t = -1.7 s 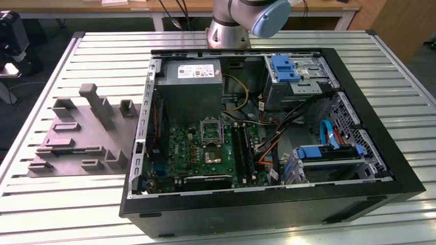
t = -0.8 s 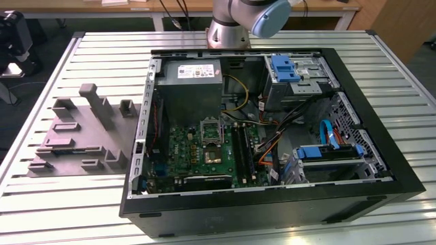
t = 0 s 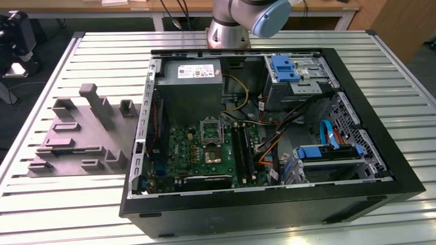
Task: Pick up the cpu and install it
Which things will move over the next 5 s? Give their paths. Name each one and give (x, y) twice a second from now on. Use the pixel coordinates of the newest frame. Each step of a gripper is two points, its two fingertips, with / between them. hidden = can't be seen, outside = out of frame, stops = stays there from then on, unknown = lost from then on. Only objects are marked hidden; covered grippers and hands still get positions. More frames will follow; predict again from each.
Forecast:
silver square CPU: (15, 70) (16, 70) (17, 70) (18, 70) (22, 70) (27, 70) (28, 70) stops
gripper: (34, 78)/(12, 79) (34, 78)/(13, 79) (35, 78)/(13, 79) (35, 78)/(14, 79) (37, 78)/(16, 79) (44, 77)/(22, 79) (45, 77)/(24, 78) stops

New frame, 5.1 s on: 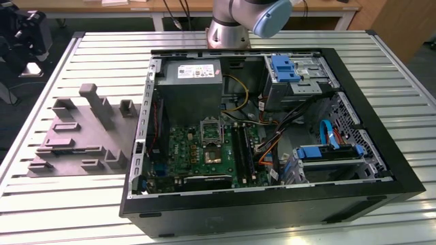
silver square CPU: (31, 70) (32, 70) (33, 70) (34, 70) (35, 70) (36, 70) (37, 69) (37, 69) (38, 69) stops

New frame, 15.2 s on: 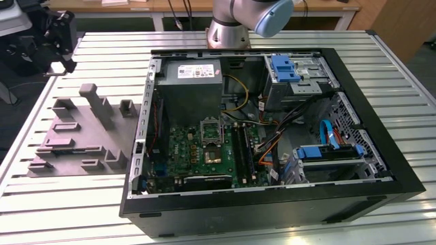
gripper: (72, 76)/(51, 77) (73, 76)/(51, 77) (73, 76)/(52, 77) (74, 76)/(52, 77) (75, 76)/(53, 77) (75, 76)/(54, 77) (76, 76)/(55, 77) (77, 75)/(55, 77) (78, 75)/(57, 77) stops

